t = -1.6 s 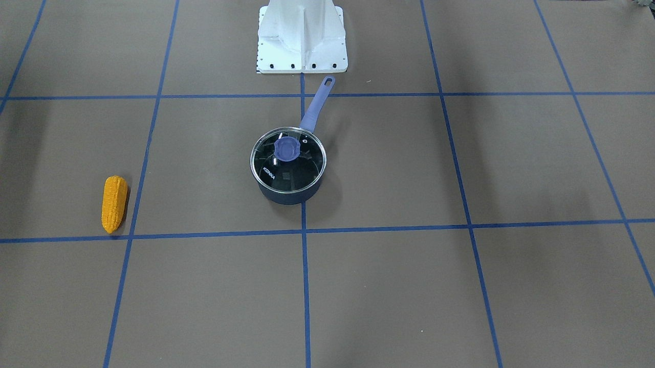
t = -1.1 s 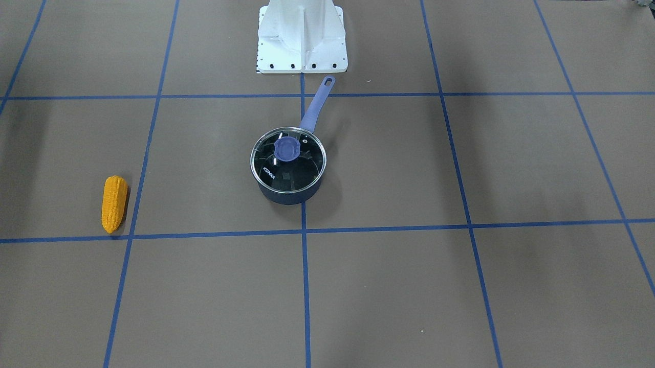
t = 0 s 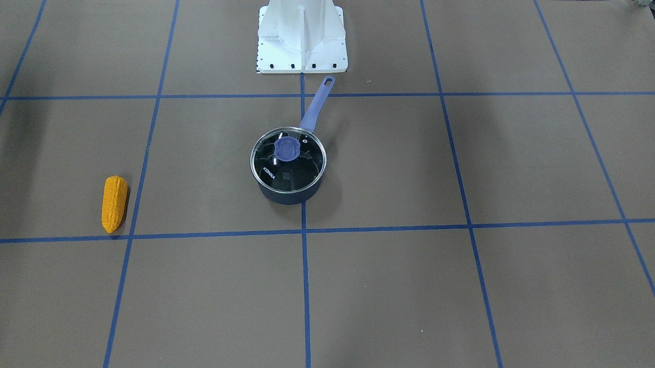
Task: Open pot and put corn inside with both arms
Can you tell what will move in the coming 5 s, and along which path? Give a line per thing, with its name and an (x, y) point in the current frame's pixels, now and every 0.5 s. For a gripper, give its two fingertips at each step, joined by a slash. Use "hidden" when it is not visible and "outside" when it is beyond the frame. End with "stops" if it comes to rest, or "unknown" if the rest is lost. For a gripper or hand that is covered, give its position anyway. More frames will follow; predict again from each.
glass lid with blue knob: (289, 159) (289, 159) (289, 159) (289, 159) (289, 159) (289, 159) (287, 158) (285, 157) (307, 146) (364, 125) (412, 138)
robot's left gripper: outside outside/(647, 143) (540, 174)/(498, 164) (402, 161)/(359, 157) (323, 159)/(281, 161) (310, 154)/(270, 160) (304, 152)/(268, 158) (294, 150)/(270, 153) (302, 132)/(276, 134) (377, 114)/(350, 113) (455, 126)/(428, 124)

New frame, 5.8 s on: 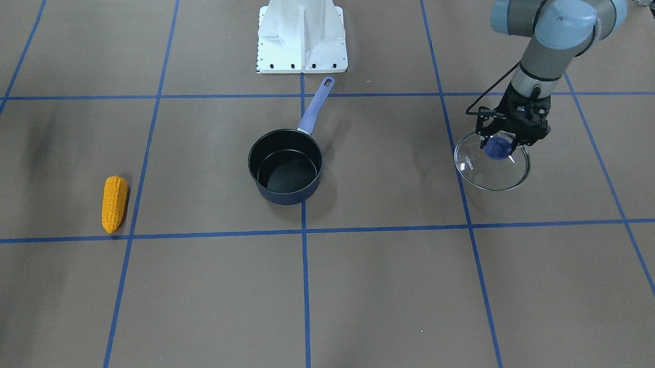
glass lid with blue knob: (492, 160) (491, 169) (489, 177) stops
yellow corn cob: (115, 203) (115, 203) (115, 203) (115, 203) (115, 203) (115, 203) (121, 203) (126, 203) (141, 201) (211, 183) (264, 169)
robot's left gripper: (507, 153)/(483, 147) (508, 172)/(486, 165) (506, 175)/(484, 168) (532, 171)/(498, 159) (646, 169)/(604, 153) outside outside outside outside outside outside
robot's right gripper: outside outside outside outside (51, 190)/(6, 200) (105, 197)/(64, 202) (131, 196)/(94, 199) (130, 197)/(115, 199) (157, 198)/(140, 201) (221, 186)/(204, 188) (283, 158)/(267, 158)

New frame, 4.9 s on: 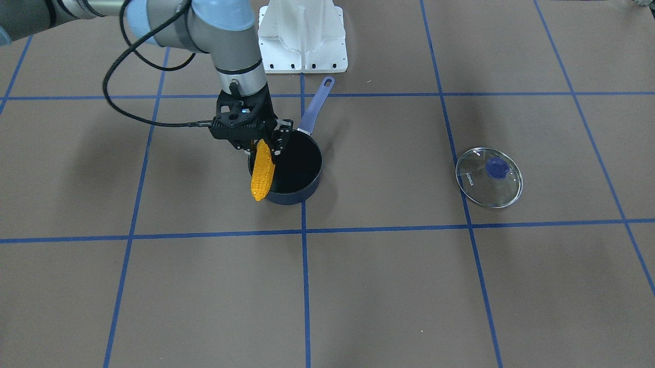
yellow corn cob: (262, 170) (272, 168) (281, 167) stops
robot's right gripper: (272, 165)/(255, 165) (293, 152)/(277, 151) (303, 153)/(268, 152) (271, 177)/(229, 176) (141, 218)/(88, 226) outside outside outside outside outside outside

